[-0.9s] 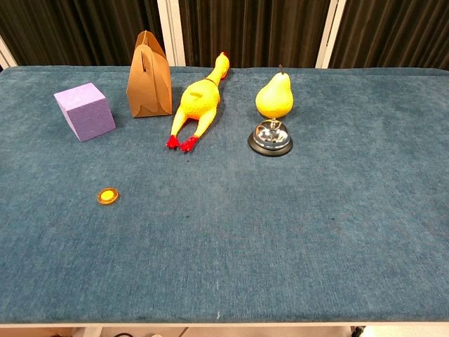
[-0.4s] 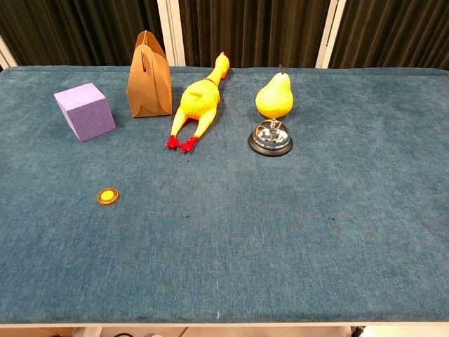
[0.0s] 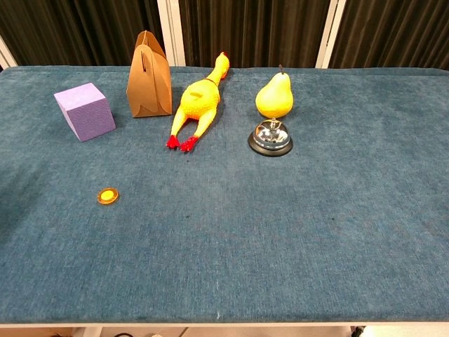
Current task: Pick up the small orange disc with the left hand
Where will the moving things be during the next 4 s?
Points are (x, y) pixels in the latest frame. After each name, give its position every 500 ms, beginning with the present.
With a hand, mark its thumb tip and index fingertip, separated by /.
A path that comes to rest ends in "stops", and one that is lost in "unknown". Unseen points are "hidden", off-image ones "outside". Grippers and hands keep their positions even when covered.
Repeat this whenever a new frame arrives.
small orange disc: (107, 196) (107, 196) (107, 196) (107, 196) (107, 196) (105, 199) (103, 195) (80, 150) (17, 46)
left robot hand: outside (49, 210)/(88, 145) (71, 213)/(102, 168) (81, 219)/(111, 181) (95, 219)/(120, 189) (98, 213)/(114, 190) (95, 202)/(109, 186) (70, 157)/(87, 141) (4, 52)/(25, 35)

